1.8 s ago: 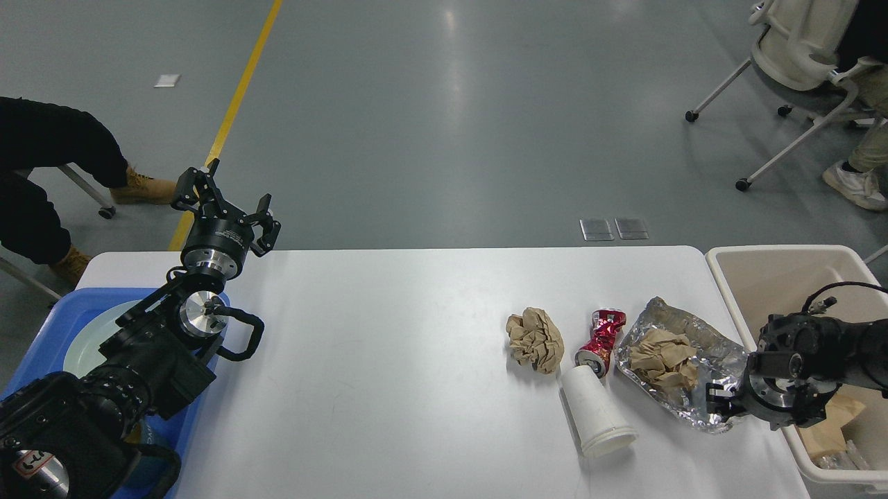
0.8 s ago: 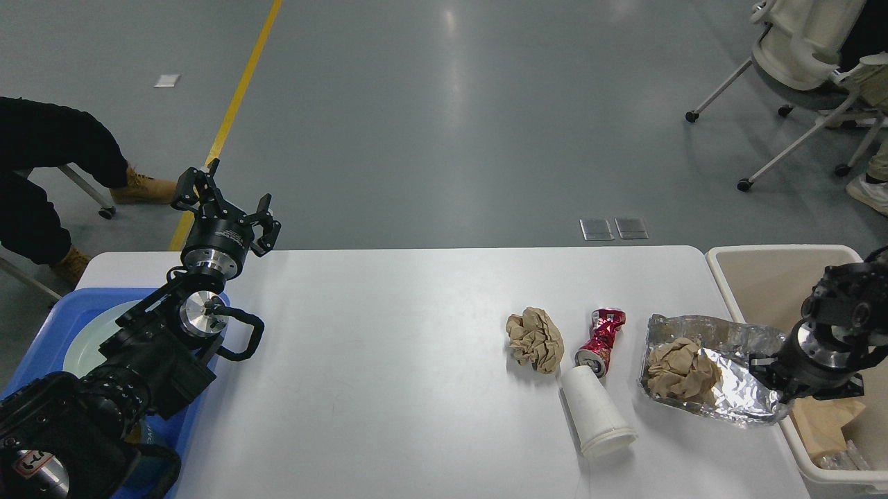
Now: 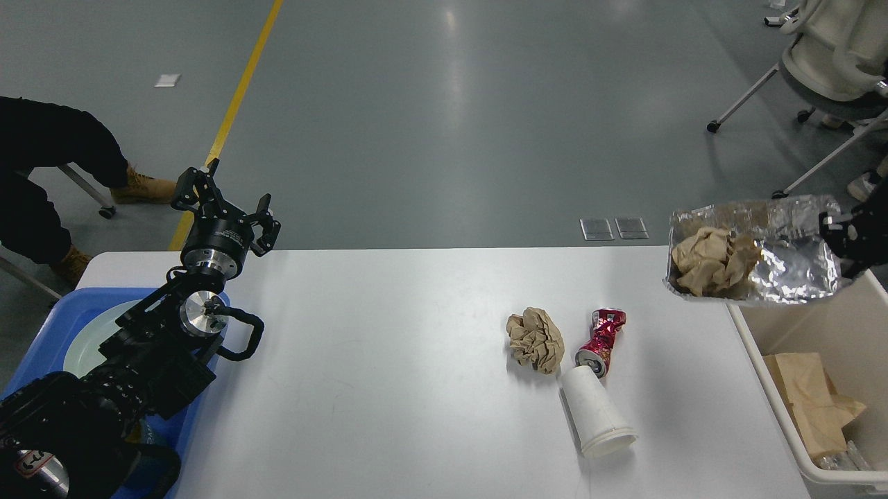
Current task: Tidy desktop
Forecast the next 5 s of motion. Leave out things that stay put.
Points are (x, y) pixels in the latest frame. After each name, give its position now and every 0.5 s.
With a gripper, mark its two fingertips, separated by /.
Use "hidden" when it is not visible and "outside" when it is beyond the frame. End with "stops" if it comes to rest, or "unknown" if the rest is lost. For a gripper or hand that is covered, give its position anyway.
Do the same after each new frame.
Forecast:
aluminium foil tray: (756, 251) (747, 178) (827, 252) (865, 336) (841, 384) (823, 404) (815, 409) (808, 414) stops
crumpled brown paper: (713, 261) (699, 195) (791, 273) (844, 357) (821, 398) (803, 413) hidden hidden hidden hidden hidden
robot's right gripper: (844, 250)/(844, 250) (831, 184)/(831, 184) outside outside outside (840, 412)/outside (852, 371)/outside (845, 246)/outside (611, 124)/(694, 106) (586, 182)/(662, 168) (557, 282)/(619, 279)

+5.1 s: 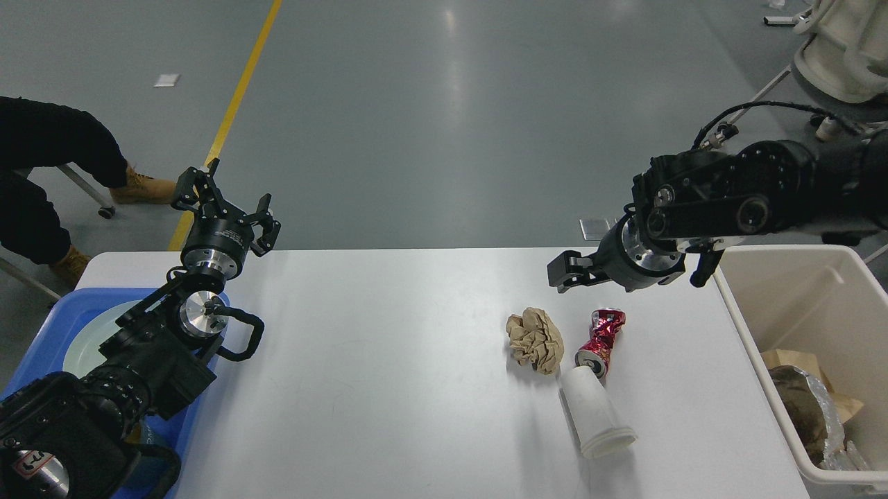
crushed red can: (601, 342) (601, 342) (601, 342) (598, 346) (601, 337) (719, 243) (809, 123) (856, 111) hidden hidden hidden
robot's right gripper: (559, 287)/(620, 286) (576, 317)/(629, 321) (581, 335)/(630, 341) (597, 347)/(597, 347) (608, 327)/(608, 327) (713, 243)/(713, 243) (801, 115)/(801, 115) outside outside (862, 398)/(862, 398) (826, 419)/(826, 419)

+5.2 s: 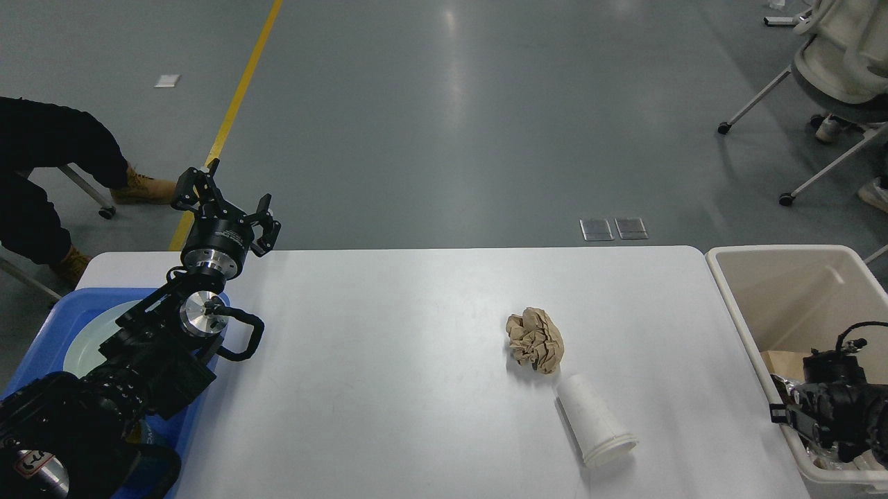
robot's right gripper: (796, 415)/(846, 417) (808, 402)/(873, 411) (845, 307)/outside (731, 138)/(818, 116) (639, 86)/(725, 58) (611, 244)/(688, 226) (545, 285)/(609, 287) (533, 315)/(589, 329) (528, 325)/(577, 345) (507, 331)/(556, 349) (520, 339)/(559, 351)

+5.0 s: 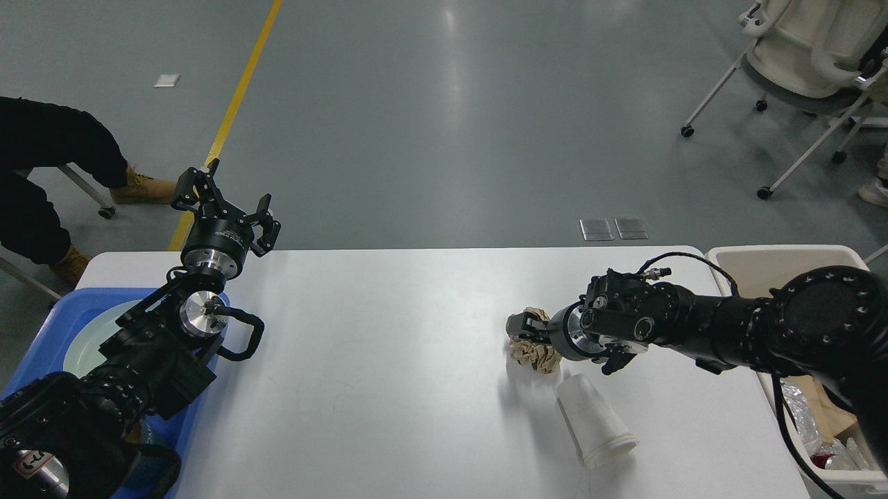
crumpled brown paper: (534, 340) (538, 327) (543, 311) (621, 247) (770, 106) (792, 69) hidden hidden (832, 403) (833, 405) (851, 419)
robot's right gripper: (520, 338)/(559, 351) (535, 355)/(535, 355) (551, 327)/(551, 327) (670, 235)/(670, 235) (807, 108)/(807, 108) outside outside outside (850, 432)/(850, 432) (828, 426)/(883, 434) (862, 386)/outside

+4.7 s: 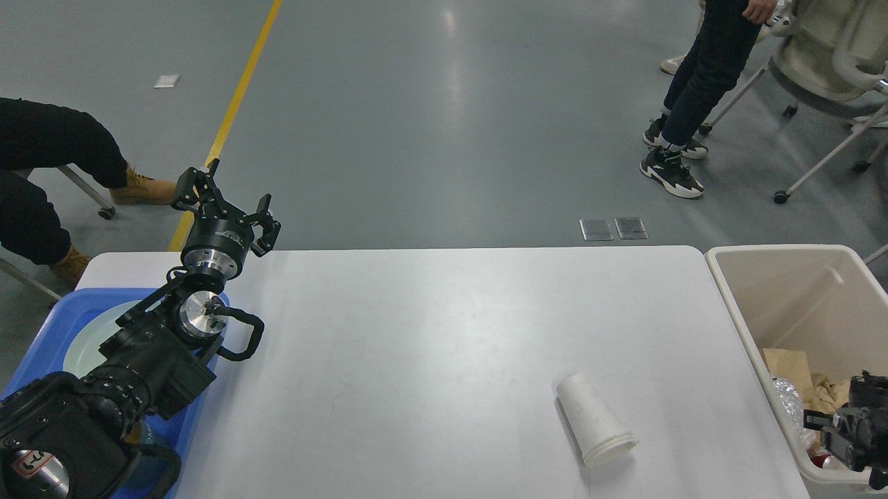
crumpled brown paper: (841, 409) (861, 430) stops
white paper cup: (595, 420) (595, 420) (595, 420) (595, 420) (595, 420) (595, 420) (595, 420) (593, 423) (592, 432) (620, 431) (631, 432)
robot's right gripper: (830, 423)/outside outside (748, 128)/(839, 118) (555, 79)/(639, 73) (584, 309)/(658, 289) (543, 367)/(608, 352) (550, 407)/(607, 397) (551, 426)/(605, 418) (581, 439)/(581, 439) (602, 426)/(602, 426) (626, 411)/(626, 411)

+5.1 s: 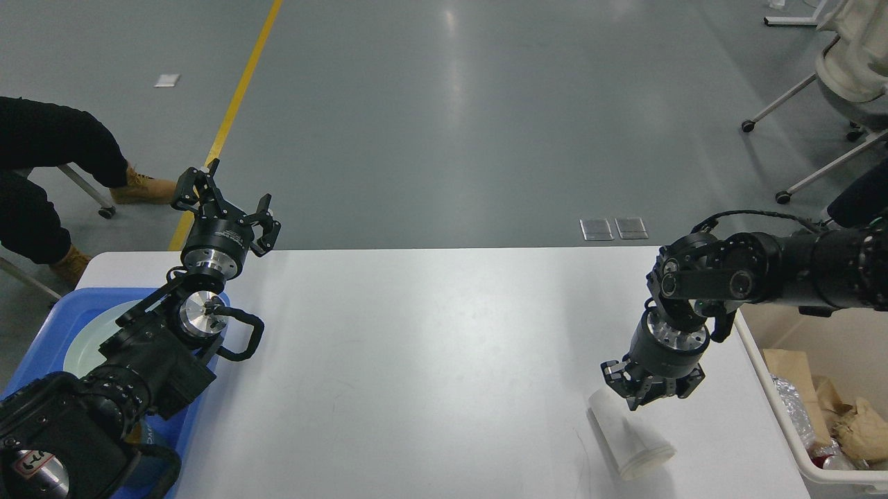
white paper cup: (630, 432) (635, 428) (630, 432) (630, 432) (632, 432) (636, 430) (633, 431) (635, 431) (637, 432) (637, 435) (721, 273)
robot's right gripper: (627, 407)/(633, 406) (681, 242)/(754, 241) (706, 118)/(792, 111) (713, 75)/(805, 66) (711, 193)/(795, 182) (642, 361)/(709, 349) (605, 426)/(666, 417) (608, 438)/(665, 430) (636, 447)/(636, 447) (643, 449)/(643, 449) (720, 309)/(720, 309)

